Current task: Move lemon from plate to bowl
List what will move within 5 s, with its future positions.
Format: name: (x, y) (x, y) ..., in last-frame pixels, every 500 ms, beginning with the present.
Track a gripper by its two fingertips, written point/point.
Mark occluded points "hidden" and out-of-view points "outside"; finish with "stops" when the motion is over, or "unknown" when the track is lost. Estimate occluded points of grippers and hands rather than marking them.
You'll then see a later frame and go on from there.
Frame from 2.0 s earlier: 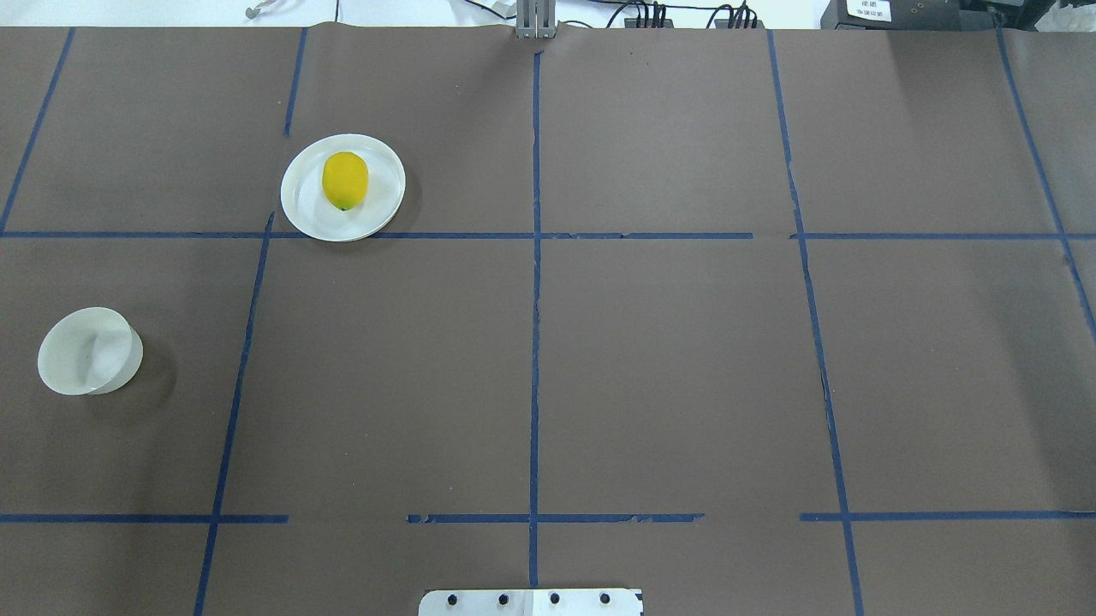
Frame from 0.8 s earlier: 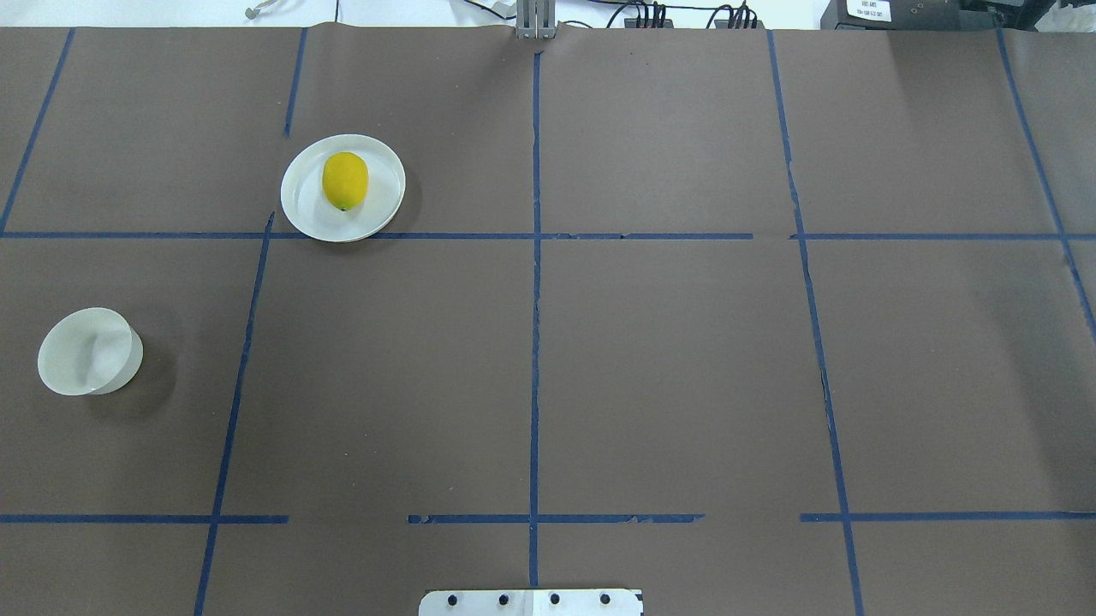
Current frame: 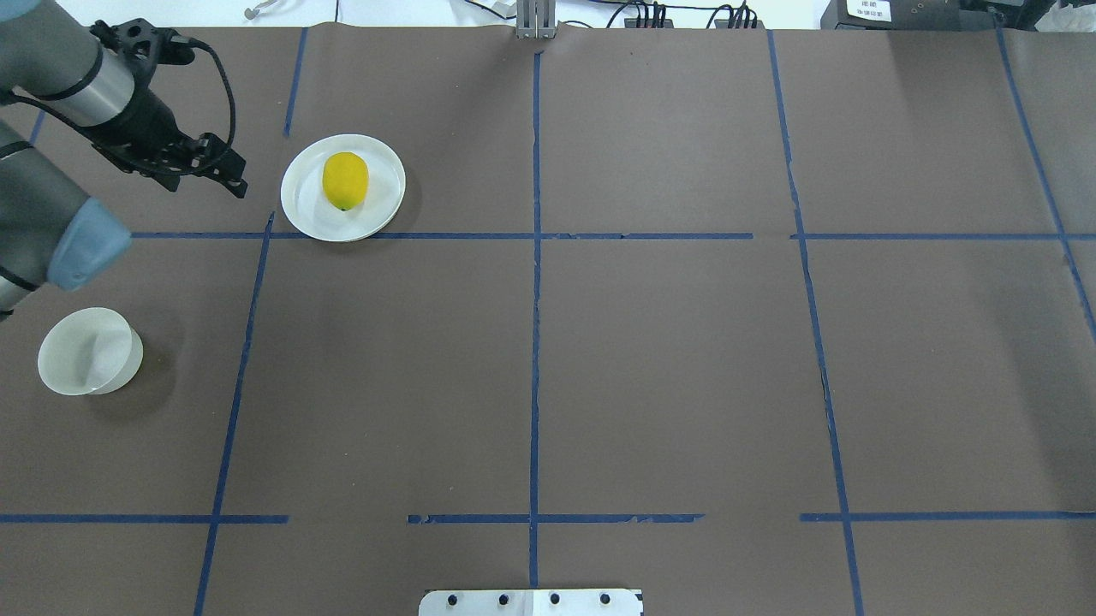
yellow lemon: (344, 180) (344, 180) (344, 180) (344, 180) (344, 180) (344, 180) (305, 170) (219, 219) (123, 280) (72, 321) (83, 333)
robot's left gripper: (179, 185)/(241, 192) (266, 176)/(327, 178) (300, 169)/(358, 170) (311, 178)/(367, 179) (319, 190)/(374, 193) (325, 186)/(368, 187) (294, 168)/(333, 169) (201, 213)/(245, 214) (89, 286)/(135, 288) (38, 328)/(84, 329) (27, 329)/(88, 331)

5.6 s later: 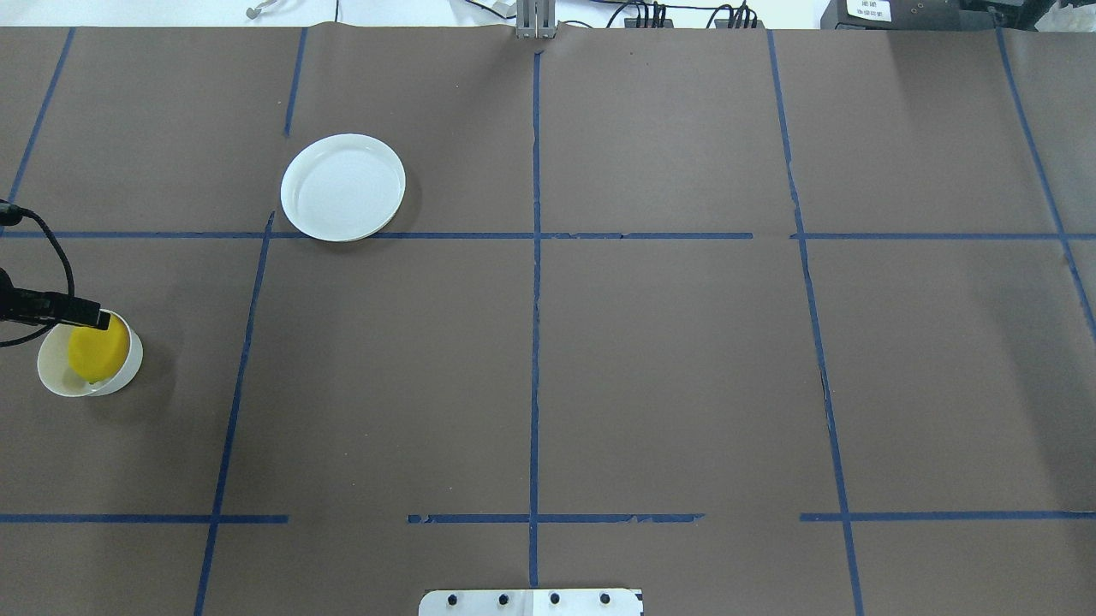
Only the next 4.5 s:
robot's left gripper: (37, 316)/(102, 321) outside/(59, 258) outside outside outside outside stops

